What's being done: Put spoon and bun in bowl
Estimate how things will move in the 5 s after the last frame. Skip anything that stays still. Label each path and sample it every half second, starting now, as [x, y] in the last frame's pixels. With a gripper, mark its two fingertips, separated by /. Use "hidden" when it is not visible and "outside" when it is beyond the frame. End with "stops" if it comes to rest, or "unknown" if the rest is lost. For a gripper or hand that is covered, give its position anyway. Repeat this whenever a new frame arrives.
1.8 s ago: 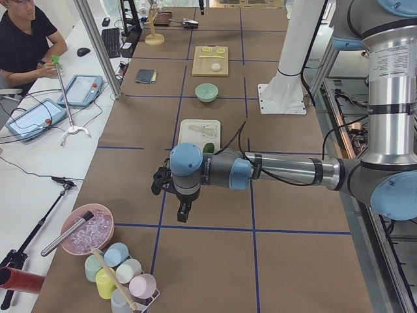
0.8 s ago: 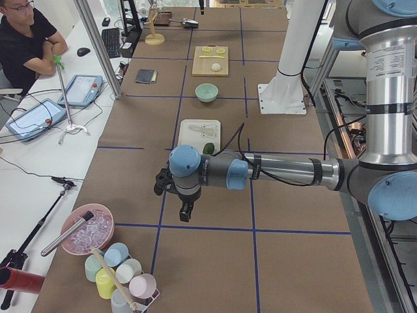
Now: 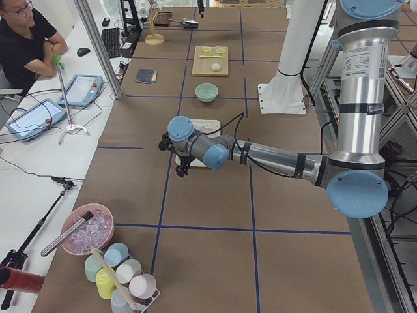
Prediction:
white spoon: [203, 128] [203, 128] [203, 128] [203, 128] [203, 128] [203, 127] [204, 122] [204, 111] [204, 99] [204, 89] [203, 90]
robot's left gripper: [186, 172]/[197, 156] [189, 135]/[198, 122] [190, 129]/[198, 117] [190, 133]/[197, 122] [192, 131]/[198, 123] [194, 128]/[196, 126] [195, 118]/[197, 116] [195, 98]/[196, 96] [198, 85]/[200, 82] [197, 86]/[198, 84] [190, 86]/[195, 78]
robot's right gripper: [203, 17]/[201, 13] [203, 21]/[201, 17] [203, 21]/[201, 18] [204, 22]/[201, 18] [204, 23]/[201, 19] [204, 23]/[202, 19] [203, 23]/[201, 19] [202, 26]/[200, 23] [203, 33]/[201, 30] [209, 42]/[208, 40] [213, 55]/[213, 52]

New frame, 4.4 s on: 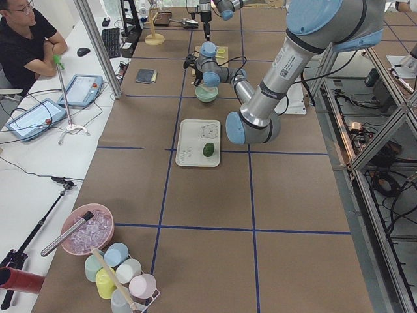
round white bun: hidden hidden hidden [216, 67] [216, 67] [216, 67] [216, 66] [216, 66] [215, 68] [213, 74] [210, 80]
robot's left gripper: [197, 86]/[198, 84] [191, 87]/[196, 79] [184, 87]/[191, 76] [184, 90]/[191, 79] [184, 90]/[191, 79] [184, 92]/[191, 81] [182, 93]/[190, 82] [179, 95]/[187, 84] [173, 102]/[183, 93] [173, 119]/[183, 109] [164, 132]/[176, 122]
robot's right gripper: [208, 41]/[207, 39] [213, 54]/[212, 51] [217, 61]/[218, 58] [220, 64]/[221, 58] [223, 67]/[223, 60] [222, 68]/[222, 61] [221, 68]/[221, 62] [220, 66]/[220, 65] [218, 64]/[218, 63] [214, 68]/[214, 67] [211, 79]/[211, 78]

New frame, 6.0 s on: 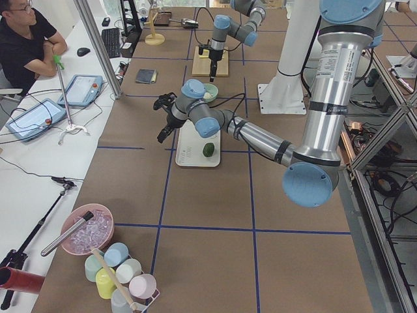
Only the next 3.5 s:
robot's left gripper: [160, 141]/[172, 131] [148, 167]/[162, 155] [159, 192]/[173, 176] [175, 208]/[187, 189] [181, 213]/[191, 192] [193, 217]/[201, 196] [187, 217]/[196, 197] [191, 216]/[199, 195]
robot's right gripper: [211, 82]/[211, 78] [201, 55]/[201, 48] [194, 26]/[194, 21] [200, 15]/[199, 10] [203, 15]/[202, 10] [205, 15]/[203, 11] stops

